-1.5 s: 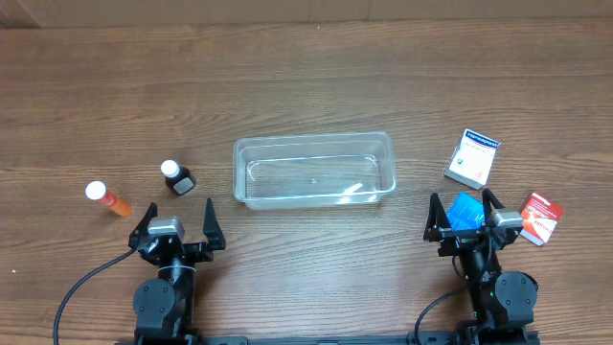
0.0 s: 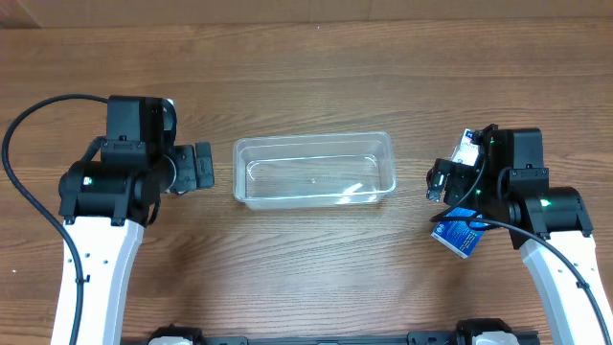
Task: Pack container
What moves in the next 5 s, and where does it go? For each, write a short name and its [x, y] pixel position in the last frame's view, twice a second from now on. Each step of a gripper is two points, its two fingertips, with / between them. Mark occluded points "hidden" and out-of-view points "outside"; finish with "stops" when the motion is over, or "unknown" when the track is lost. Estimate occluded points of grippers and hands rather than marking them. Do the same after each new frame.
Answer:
dark bottle with white cap: [178, 178] [178, 178] [178, 178] [178, 178] [178, 178] hidden [248, 161] [255, 163] stops
robot's left gripper: [146, 170]/[203, 163] [140, 149]/[192, 149] [162, 171]/[197, 173] [168, 177]/[191, 178] [170, 179]/[182, 179] [202, 153]/[215, 149] [253, 159]/[263, 153] [251, 173]/[276, 162] [173, 140]/[227, 114] [62, 220]/[100, 175] [96, 208]/[117, 187]

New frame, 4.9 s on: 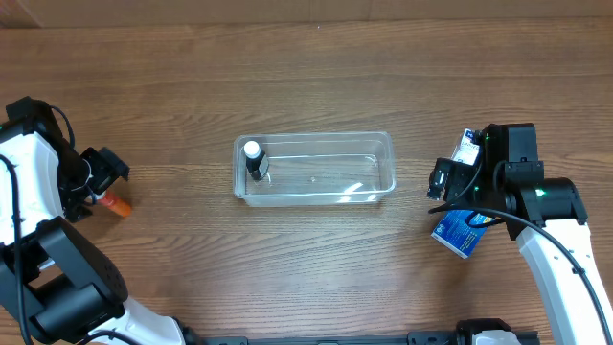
orange tube with white cap: [107, 198] [112, 206] [211, 173] [252, 183] stops
white Hansaplast box: [472, 158] [472, 158] [472, 158] [472, 158] [472, 158] [472, 158] [473, 159] [474, 161] [471, 157] [441, 128] [385, 157]
robot's left gripper: [92, 215]/[124, 181] [102, 207]/[110, 199] [198, 172]/[209, 169] [246, 182]/[256, 181] [237, 182]/[264, 177] [178, 133]/[235, 120] [138, 180]/[193, 161] [140, 187]/[192, 169] stops
robot's right gripper: [432, 181]/[480, 192] [432, 181]/[480, 192] [432, 181]/[480, 192] [432, 181]/[480, 192] [432, 181]/[480, 192] [438, 177]/[487, 191] [479, 126]/[523, 149] [453, 162]/[494, 177] [459, 164]/[487, 175] [402, 135]/[439, 138] [342, 175]/[380, 174]

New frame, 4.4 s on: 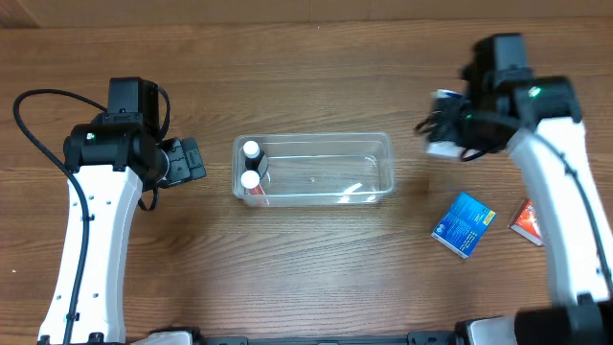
white Hansaplast box: [448, 124] [393, 153] [359, 171] [358, 171] stops
blue box: [464, 224] [464, 224] [464, 224] [464, 224] [464, 224] [464, 224] [464, 224] [464, 226] [461, 201] [411, 178] [314, 163]
robot's right gripper: [425, 132]/[461, 136] [344, 174]/[379, 173] [339, 173]/[381, 173] [366, 171]/[376, 171] [364, 192]/[372, 192] [388, 134]/[440, 145] [444, 202]/[483, 230] [444, 216]/[482, 243] [447, 220]/[476, 239] [363, 134]/[401, 135] [295, 168]/[328, 166]

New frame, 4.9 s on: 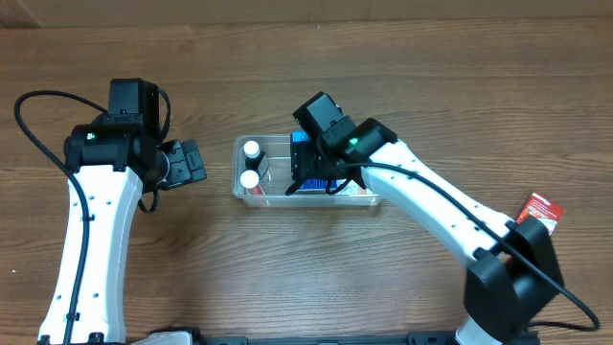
blue box: [313, 161] [316, 172] stops
red and white box: [537, 218] [537, 218] [537, 218] [537, 218] [537, 218] [500, 186] [453, 146] [367, 147] [354, 164] [355, 174] [355, 174]
robot's left gripper: [140, 190]/[193, 172] [140, 190]/[193, 172] [140, 190]/[193, 172] [140, 190]/[193, 172] [141, 190]/[193, 172] [141, 190]/[193, 172] [142, 191]/[194, 173] [142, 191]/[194, 173] [142, 191]/[194, 173] [142, 184]/[194, 166] [143, 173]/[196, 158]
robot's right gripper: [296, 168]/[330, 166] [293, 171]/[334, 169] [380, 110]/[430, 125] [541, 181]/[578, 216] [515, 201]/[551, 232] [513, 206]/[538, 229] [494, 148]/[520, 163] [337, 158]/[367, 155] [337, 178]/[381, 176] [375, 108]/[425, 118] [448, 111]/[498, 128]

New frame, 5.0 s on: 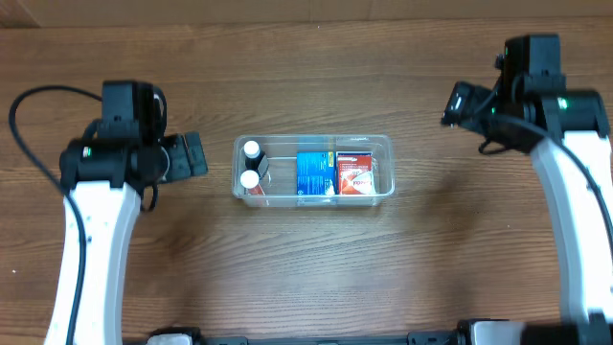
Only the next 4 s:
robot's left gripper: [143, 173]/[196, 158] [136, 235]/[192, 221] [136, 235]/[193, 221] [137, 236]/[193, 222] [137, 236]/[193, 222] [135, 241]/[191, 226] [144, 208]/[195, 198] [160, 206]/[211, 204] [161, 206]/[211, 204]
robot's right gripper: [448, 111]/[498, 128] [438, 214]/[487, 226] [440, 211]/[490, 220] [432, 196]/[483, 188] [428, 199]/[477, 192] stops

